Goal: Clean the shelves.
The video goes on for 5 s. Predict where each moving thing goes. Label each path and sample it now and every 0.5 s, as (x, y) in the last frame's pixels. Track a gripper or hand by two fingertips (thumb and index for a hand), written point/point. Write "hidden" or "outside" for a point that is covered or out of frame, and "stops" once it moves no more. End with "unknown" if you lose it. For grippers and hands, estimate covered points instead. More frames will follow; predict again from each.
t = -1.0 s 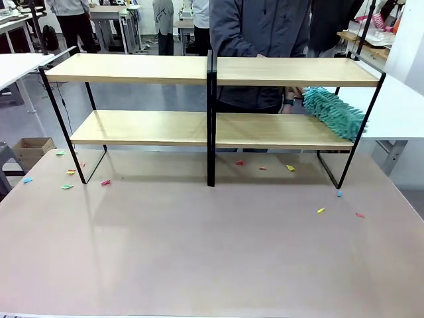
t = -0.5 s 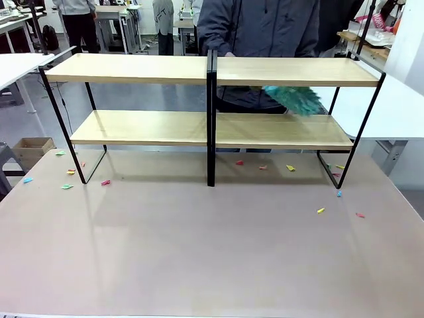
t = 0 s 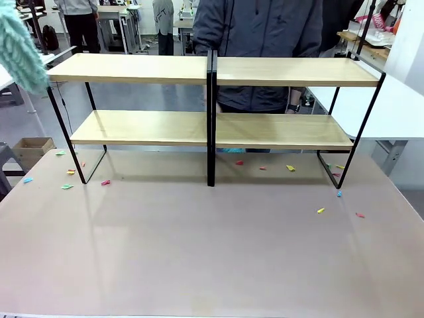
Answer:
teal microfiber duster: (229, 136) hidden hidden hidden hidden hidden hidden (248, 146) (275, 147) (306, 145) (295, 136)
teal microfiber duster: (9, 34) (8, 40) (7, 46) (11, 52) (15, 59) (19, 65) (23, 71) (27, 77) (37, 141) (61, 173) (75, 174)
red paper scrap: (240, 162) (240, 162) (240, 162) hidden hidden hidden hidden hidden hidden hidden (340, 154)
orange-red paper scrap: (263, 168) (263, 168) (263, 168) (263, 168) (263, 168) (263, 168) (263, 168) (263, 168) hidden (352, 168) (352, 170)
thin yellow paper scrap: (340, 167) (340, 167) (340, 167) (340, 167) (340, 167) (340, 167) (340, 167) (340, 167) (340, 167) hidden (351, 168)
pink paper scrap: (336, 175) (336, 175) (336, 175) (336, 175) (336, 175) (336, 175) (336, 175) (336, 175) (336, 175) hidden (346, 165)
right gripper: outside outside outside outside outside outside outside outside (393, 130)/(400, 152) (399, 124)/(405, 145) (403, 121)/(409, 141)
hand on the left: (219, 114)/(212, 121) (206, 129)/(201, 135) (193, 144)/(190, 150) (205, 139)/(201, 145) (217, 133)/(212, 139) (229, 128)/(223, 134) (241, 122)/(234, 128) (253, 116)/(246, 123) (275, 113)/(269, 121) (291, 111)/(287, 118) (277, 109)/(272, 116)
hand on the right: (283, 131)/(286, 139) (278, 137)/(280, 146) (272, 144)/(275, 152) (275, 141)/(278, 150) (278, 139)/(281, 147) (281, 136)/(284, 145) (284, 134)/(287, 142) (287, 131)/(290, 140) (288, 128)/(290, 137) (288, 125)/(291, 133) (287, 129)/(290, 138)

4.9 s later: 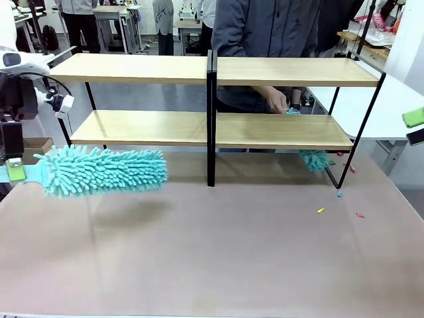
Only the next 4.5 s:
teal microfiber duster: (304, 138) (260, 129) hidden hidden hidden hidden hidden hidden hidden hidden
teal microfiber duster: (73, 173) (85, 176) (94, 200) (102, 224) (109, 243) stops
left gripper: (17, 180)/(18, 172) (20, 184)/(21, 176) (24, 173)/(26, 167) (29, 163)/(32, 157) (31, 148)/(35, 144) (24, 114)/(23, 117) (21, 94)/(17, 101) (25, 95)/(21, 102) (28, 96)/(25, 103) (30, 97)/(28, 103)
hand on the left: (287, 108)/(282, 115) (238, 113)/(232, 120) (221, 124)/(216, 131) (204, 136)/(201, 142) (190, 144)/(188, 151) (188, 143)/(187, 151) (187, 142)/(186, 150) (188, 141)/(188, 150) stops
hand on the right: (288, 128)/(290, 136) (286, 134)/(288, 144) (281, 138)/(283, 147) (276, 142)/(279, 150) (272, 144)/(274, 152) (269, 140)/(271, 149) stops

